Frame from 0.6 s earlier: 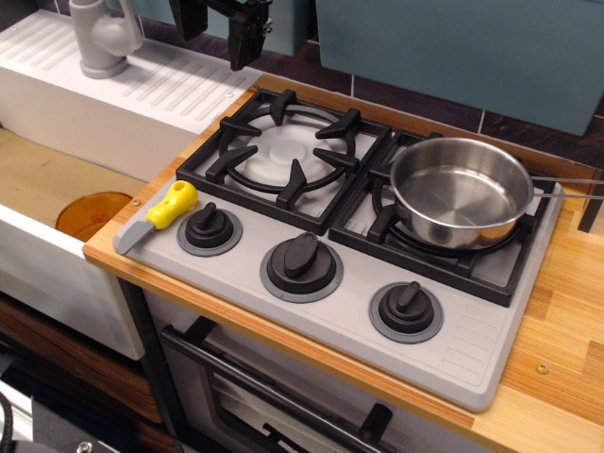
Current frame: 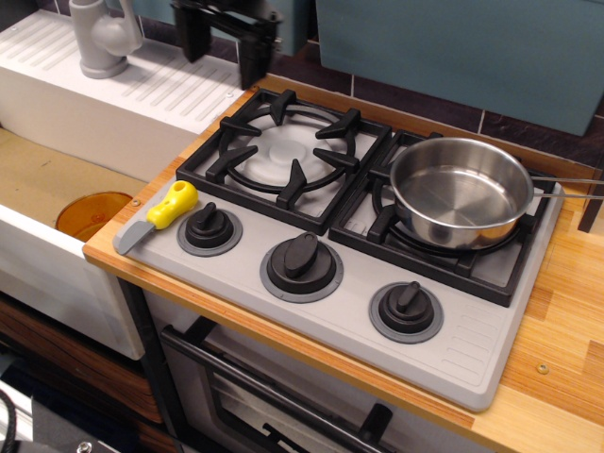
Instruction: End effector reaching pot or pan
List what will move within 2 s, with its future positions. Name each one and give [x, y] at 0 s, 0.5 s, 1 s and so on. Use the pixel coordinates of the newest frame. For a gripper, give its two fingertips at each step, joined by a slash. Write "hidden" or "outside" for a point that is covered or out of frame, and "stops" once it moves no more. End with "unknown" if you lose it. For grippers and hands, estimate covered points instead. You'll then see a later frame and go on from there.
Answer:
black robot gripper: [192, 61]/[246, 88] [281, 87]/[339, 116] [296, 102]/[360, 132] [327, 119]/[396, 146] [358, 137]/[429, 163]

